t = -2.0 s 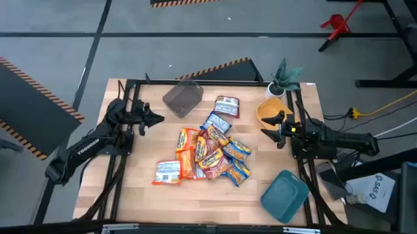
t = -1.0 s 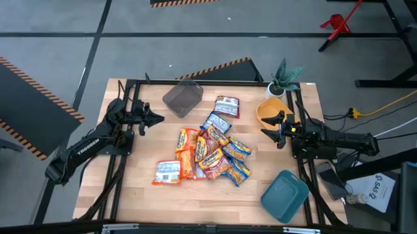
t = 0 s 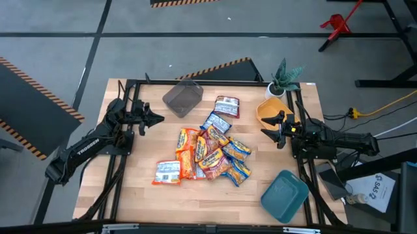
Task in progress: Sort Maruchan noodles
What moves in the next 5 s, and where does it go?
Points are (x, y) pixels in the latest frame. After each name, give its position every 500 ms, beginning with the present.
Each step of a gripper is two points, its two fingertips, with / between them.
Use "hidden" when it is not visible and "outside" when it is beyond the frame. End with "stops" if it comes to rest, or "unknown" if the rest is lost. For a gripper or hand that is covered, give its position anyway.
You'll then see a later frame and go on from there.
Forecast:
robot's left gripper: (165, 118)/(165, 120) (165, 112)/(165, 112) (158, 97)/(158, 97) (157, 96)/(158, 96) (160, 96)/(159, 96) (147, 87)/(145, 90) (166, 117)/(165, 122) (175, 133)/(175, 139) (192, 154)/(192, 161) (203, 168)/(204, 176) (204, 166)/(205, 173)
robot's right gripper: (261, 130)/(261, 120) (264, 117)/(263, 115) (265, 113)/(266, 112) (265, 113)/(265, 112) (271, 112)/(267, 110) (275, 105)/(273, 100) (239, 135)/(242, 126) (224, 163)/(227, 154) (221, 159)/(225, 151) (221, 155)/(225, 147) (220, 155)/(225, 147)

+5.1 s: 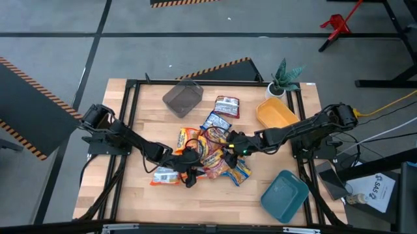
red Maruchan noodle packet: (216, 164) (215, 166) (216, 167) (223, 172) (257, 186) (290, 193) (289, 200) (290, 198) (288, 195) (286, 194) (284, 194)
robot's left gripper: (204, 166)/(205, 173) (204, 162)/(206, 169) (206, 161)/(208, 168) (208, 163)/(209, 169) (203, 142)/(203, 149) (202, 142)/(203, 149) (202, 142)/(202, 148) (201, 142)/(202, 148) (201, 142)/(202, 149) (204, 149)/(205, 156) (203, 138)/(205, 144)
robot's right gripper: (220, 157)/(225, 149) (218, 167)/(221, 159) (219, 164)/(220, 161) (219, 166)/(220, 164) (260, 182)/(260, 181) (290, 186)/(291, 185) (289, 196)/(289, 195) (289, 194)/(290, 191) (291, 193)/(292, 184) (282, 178)/(286, 172) (241, 158)/(245, 153)

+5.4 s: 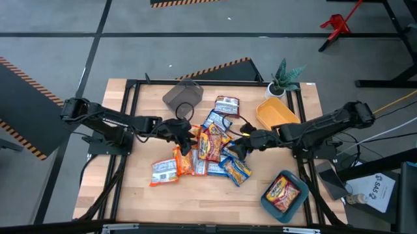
red Maruchan noodle packet: (210, 147) (210, 147) (210, 147) (210, 147) (209, 147) (207, 146) (207, 145) (222, 151) (257, 170) (293, 192) (289, 196)
robot's left gripper: (196, 137)/(199, 143) (200, 146)/(202, 151) (199, 154)/(200, 157) (199, 154)/(200, 157) (198, 153)/(200, 157) (199, 153)/(200, 156) (199, 160)/(199, 162) (195, 147)/(195, 150) (195, 141)/(195, 143) (195, 138)/(196, 140) (195, 134)/(196, 136)
robot's right gripper: (228, 147)/(232, 143) (223, 142)/(228, 138) (222, 141)/(227, 136) (217, 146)/(223, 144) (213, 149)/(218, 147) (205, 152)/(210, 150) (205, 153)/(207, 152) (221, 160)/(223, 158) (274, 186)/(275, 182) (305, 195)/(302, 190) (303, 194)/(300, 190)

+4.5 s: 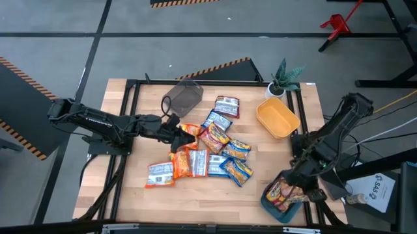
red Maruchan noodle packet: (293, 192) (289, 196) (285, 198) (284, 197) (284, 196) (283, 195) stops
robot's right gripper: (305, 195)/(302, 190) (303, 194)/(300, 190) (301, 197)/(297, 194) (303, 197)/(298, 194) (302, 197)/(297, 193) (298, 192)/(290, 185) (272, 178)/(267, 170) (227, 132)/(232, 126) (221, 132)/(229, 126) (222, 134)/(230, 129) (215, 138)/(222, 134)

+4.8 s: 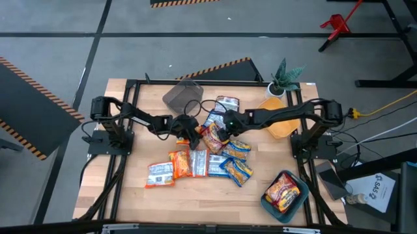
red Maruchan noodle packet: (214, 138) (214, 138) (215, 139) (216, 140) (223, 144) (253, 164) (282, 183) (293, 192) (292, 194) stops
robot's left gripper: (203, 138)/(203, 138) (202, 137)/(202, 137) (203, 137)/(203, 137) (205, 140)/(205, 140) (196, 125)/(196, 125) (193, 118)/(193, 118) stops
robot's right gripper: (219, 136)/(227, 132) (214, 140)/(221, 136) (214, 142)/(217, 140) (213, 143)/(215, 142) (229, 151)/(230, 149) (286, 176)/(285, 173) (302, 187)/(299, 183) (299, 192)/(295, 189) (297, 193)/(293, 191) (302, 197)/(297, 194) (302, 196)/(296, 192)

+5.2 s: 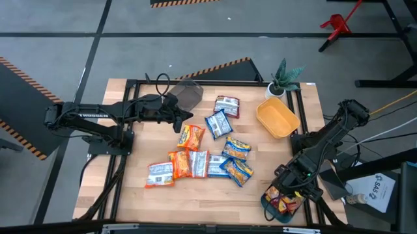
dark red noodle packet with white label: (227, 107) (227, 107) (227, 107) (227, 107) (227, 107) (226, 108) (218, 123) (217, 126) stops
blue and white snack bag: (218, 124) (218, 124) (218, 124) (218, 124) (218, 124) (218, 125) (213, 139) (212, 142) stops
robot's left gripper: (193, 115)/(193, 115) (193, 115)/(193, 115) (192, 111)/(193, 113) (193, 106)/(195, 108) (201, 100)/(202, 102) (202, 101)/(203, 102) (200, 115)/(201, 117) (204, 130)/(205, 131) (206, 130)/(206, 130) (204, 132)/(204, 132) (203, 132)/(203, 132)
robot's right gripper: (302, 196)/(292, 188) (283, 184)/(275, 174) (236, 123)/(241, 114) (227, 85)/(236, 82) (230, 86)/(238, 85) (228, 97)/(236, 97) (218, 115)/(225, 113) (218, 114)/(226, 111) (224, 118)/(232, 114) (219, 124)/(227, 123) (218, 123)/(226, 124)

